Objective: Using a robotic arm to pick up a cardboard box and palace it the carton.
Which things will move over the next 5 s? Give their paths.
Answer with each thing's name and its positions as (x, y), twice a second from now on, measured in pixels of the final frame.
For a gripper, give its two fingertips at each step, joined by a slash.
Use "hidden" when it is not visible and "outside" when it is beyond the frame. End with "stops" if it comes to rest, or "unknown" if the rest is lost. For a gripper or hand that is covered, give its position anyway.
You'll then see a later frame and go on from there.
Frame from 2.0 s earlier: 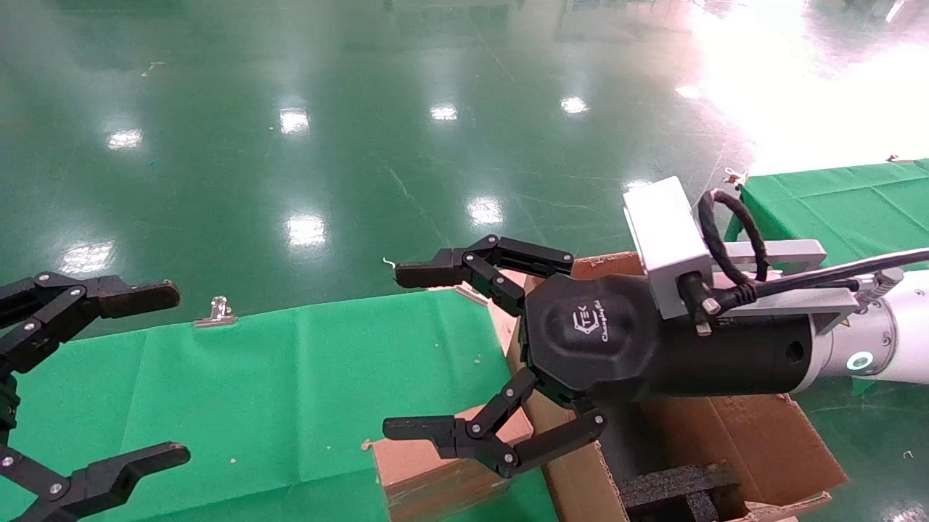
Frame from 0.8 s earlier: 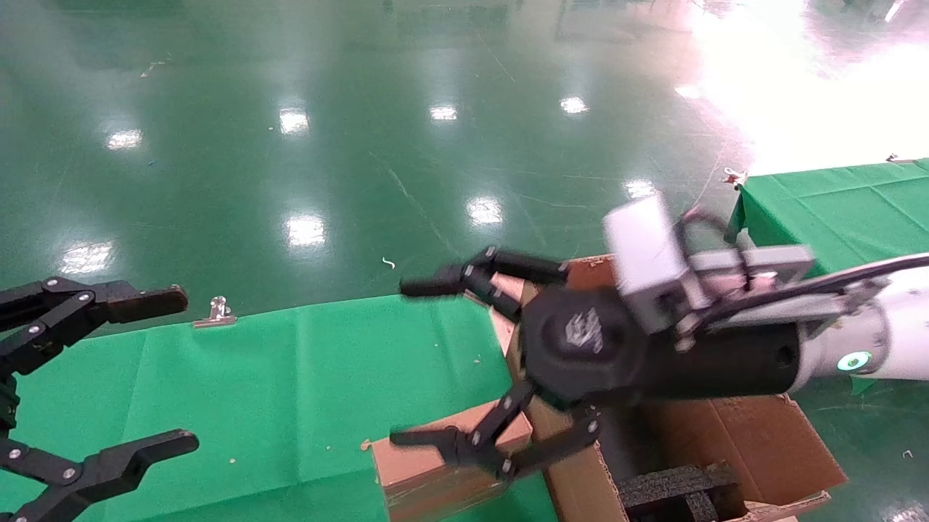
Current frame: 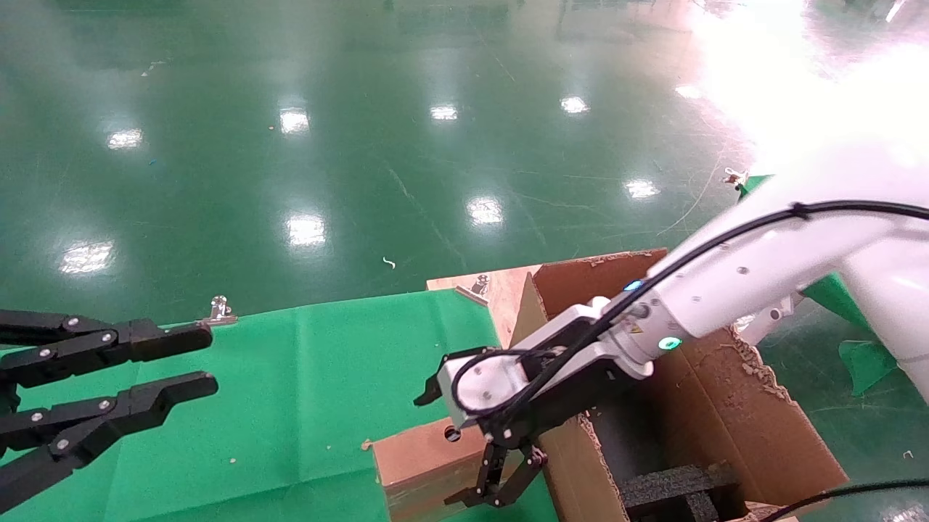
small brown cardboard box: (451, 464) (451, 464) (451, 464) (451, 464) (451, 467) (451, 474) (460, 394) (469, 261) (571, 232) (629, 270) (688, 308)
robot's left gripper: (137, 397)/(131, 342) (140, 375)/(138, 361) (140, 371)/(139, 364) (140, 374)/(138, 361) (137, 396)/(131, 342) (122, 431)/(113, 319) (109, 450)/(99, 310) stops
robot's right gripper: (445, 488)/(421, 409) (476, 479)/(445, 412) (486, 479)/(451, 415) (486, 480)/(451, 418) (481, 477)/(452, 425) (473, 466)/(457, 437) (474, 375)/(463, 350) (485, 261)/(475, 234) (607, 218)/(600, 192) (712, 279)/(705, 254) (735, 321)/(734, 300)

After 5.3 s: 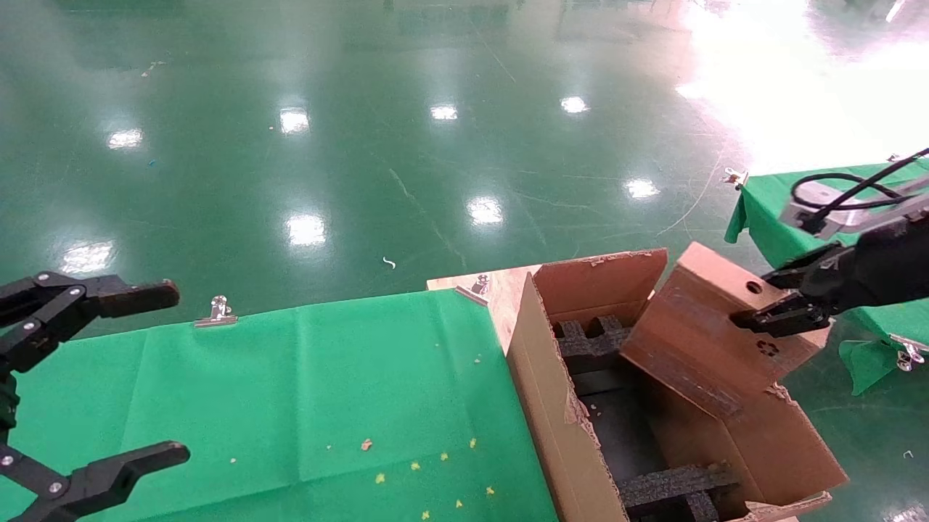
small brown cardboard box: (723, 331) (730, 338) (736, 343) (734, 350) (726, 362) (718, 374) (714, 385) (711, 394) (702, 400) (697, 403) (695, 406)
robot's right gripper: (739, 314)/(745, 297) (755, 318)/(767, 308) (756, 316)/(770, 308) (750, 324)/(766, 318) (737, 341)/(754, 336) (723, 351)/(741, 347) (715, 371)/(732, 367) (712, 385)/(728, 381) (701, 395)/(716, 390) (692, 402)/(706, 397) (689, 409)/(701, 405)

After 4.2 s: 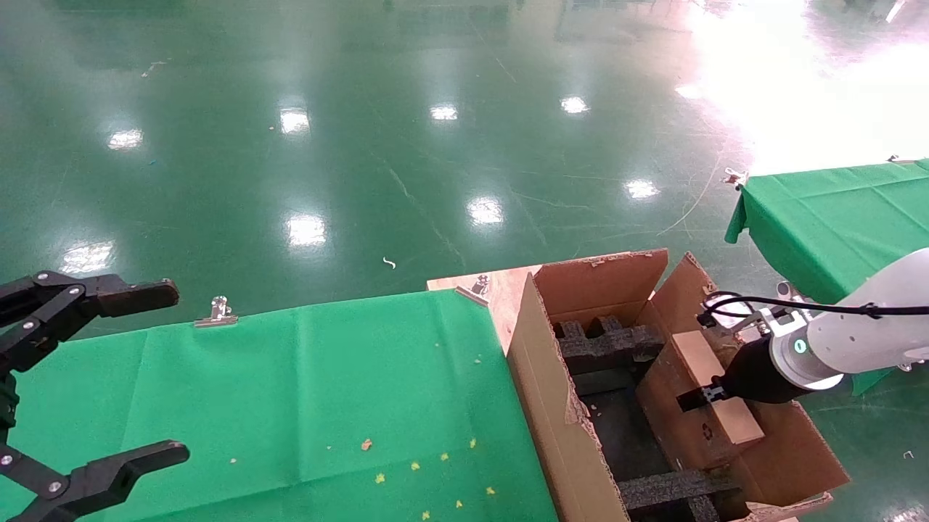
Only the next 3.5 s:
small brown cardboard box: (698, 402) (696, 404) (694, 407) (687, 410) (672, 413) stops
robot's right gripper: (696, 397)/(711, 393) (691, 406)/(704, 401) (687, 410)/(699, 405) (685, 410)/(700, 404) (682, 408)/(711, 397) (669, 370)/(710, 354) (602, 274)/(645, 257) (564, 257)/(606, 239)

